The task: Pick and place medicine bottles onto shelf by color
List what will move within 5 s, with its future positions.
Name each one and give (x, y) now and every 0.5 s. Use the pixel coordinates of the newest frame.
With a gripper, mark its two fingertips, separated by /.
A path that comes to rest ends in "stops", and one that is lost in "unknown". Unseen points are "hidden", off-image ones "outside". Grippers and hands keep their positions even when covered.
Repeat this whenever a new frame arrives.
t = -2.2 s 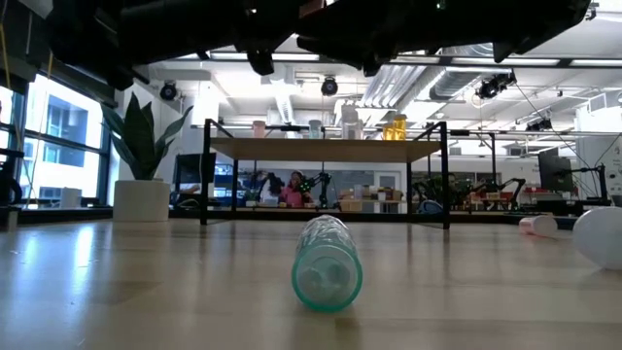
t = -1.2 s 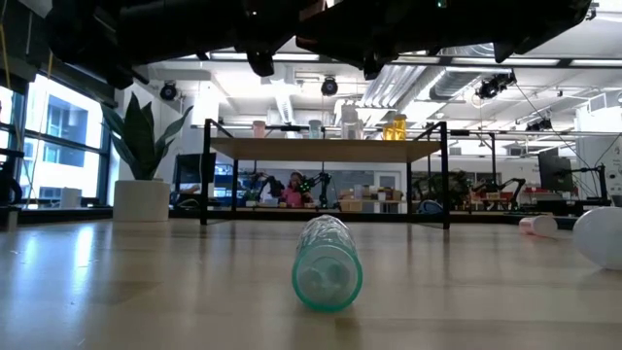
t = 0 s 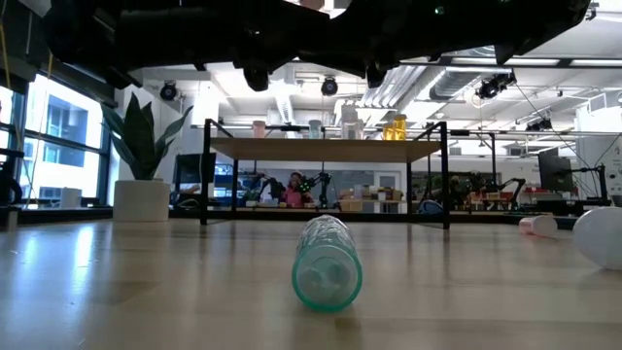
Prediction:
pink medicine bottle: (311, 17) (293, 18) (274, 19) (254, 29) (227, 76) (229, 85) (229, 90) (229, 91) (230, 90) (232, 82) (234, 73)
robot's left gripper: (329, 36)/(331, 25) (328, 34)/(330, 25) (323, 31)/(325, 22) (264, 26)/(265, 19) (237, 82)/(240, 79) (238, 92)/(241, 89) (238, 97)/(241, 94) (237, 99)/(240, 96) (239, 96)/(241, 95) (241, 82)/(243, 79) (245, 68)/(247, 64)
robot's right gripper: (296, 41)/(298, 49) (295, 40)/(299, 53) (296, 44)/(302, 58) (294, 35)/(301, 49) (269, 21)/(277, 32) outside outside/(270, 10) (248, 35)/(251, 45) (230, 39)/(230, 47) stops

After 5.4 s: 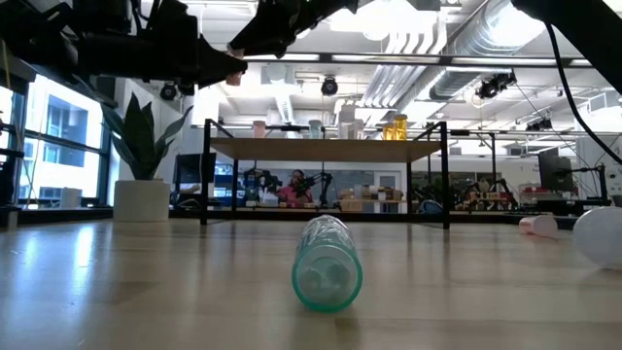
pink medicine bottle: (235, 65) (236, 67) (239, 65) (245, 69) (255, 95) (263, 116) (258, 113) (257, 103) (260, 117) (253, 107) (253, 113)
robot's left gripper: (245, 70)/(247, 67) (245, 70)/(247, 67) (239, 84)/(247, 79) (235, 86)/(244, 81) (218, 79)/(226, 72) (213, 75)/(221, 67) stops
robot's right gripper: (232, 44)/(233, 51) (233, 46)/(234, 51) (237, 54)/(238, 58) (247, 32)/(249, 36) (269, 52)/(273, 56) (260, 103)/(264, 106) (255, 99)/(259, 102) (254, 83)/(258, 87) (257, 108)/(261, 111) (244, 92)/(248, 94) (248, 115)/(252, 118)

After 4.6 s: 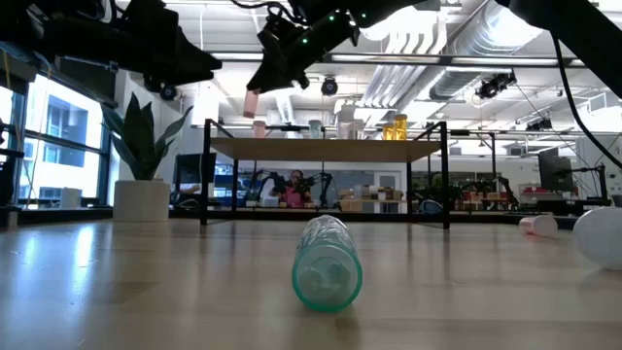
pink medicine bottle: (251, 103) (253, 115) (256, 127) stops
robot's right gripper: (248, 88)/(252, 91) (248, 116)/(252, 119) (250, 118)/(254, 120) (247, 116)/(254, 119) (260, 80)/(267, 85) (296, 67)/(302, 74) (313, 110)/(319, 116) (330, 121)/(337, 124) (329, 120)/(335, 122) (334, 118)/(340, 122) (341, 121)/(347, 124)

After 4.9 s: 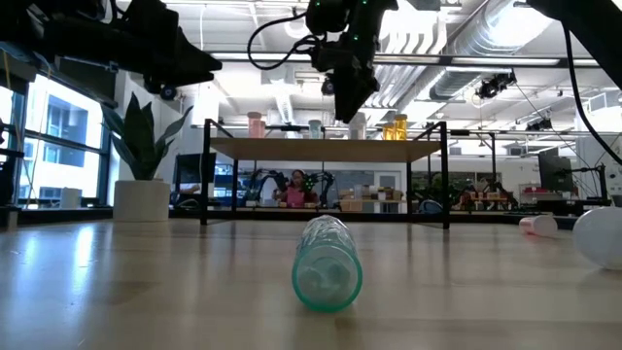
robot's right gripper: (340, 121)/(346, 124) (340, 119)/(346, 123) (346, 87)/(351, 92) (367, 72)/(368, 80) (383, 66)/(383, 72) (384, 59)/(382, 65) (431, 87)/(427, 89) (544, 73)/(535, 84) outside outside outside

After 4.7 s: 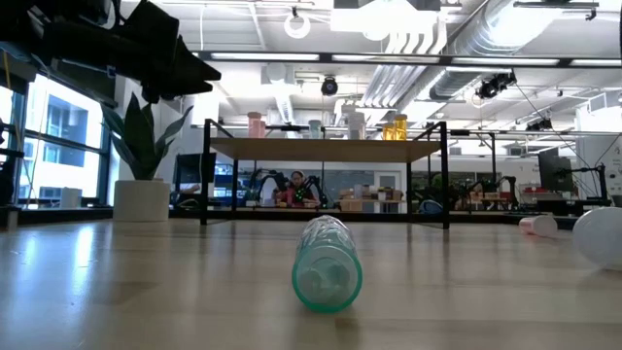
teal medicine bottle: hidden hidden hidden hidden hidden hidden hidden hidden hidden (329, 68) (316, 32)
robot's left gripper: (212, 87)/(220, 77) (213, 84)/(220, 75) (213, 80)/(221, 70) (213, 79)/(221, 70) (213, 79)/(221, 70) (213, 79)/(221, 70) (213, 78)/(221, 69) (214, 75)/(221, 67) (213, 82)/(221, 74) (208, 110)/(214, 101) (201, 127)/(208, 116)
robot's right gripper: outside outside outside outside outside outside outside outside (418, 84)/(415, 88) (329, 52)/(332, 56) (323, 7)/(328, 12)

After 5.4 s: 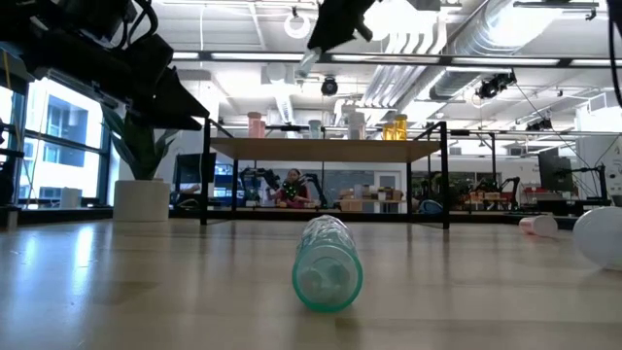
teal medicine bottle: (307, 62) (310, 85) (313, 107) (316, 125) stops
robot's right gripper: (310, 49)/(315, 52) (308, 94)/(313, 96) (315, 112)/(320, 113) (315, 116)/(319, 117) (314, 116)/(320, 118) (314, 116)/(320, 118) (313, 118)/(319, 120) (310, 118)/(317, 120) (312, 119)/(321, 120) (307, 95)/(316, 100) (344, 83)/(347, 91)

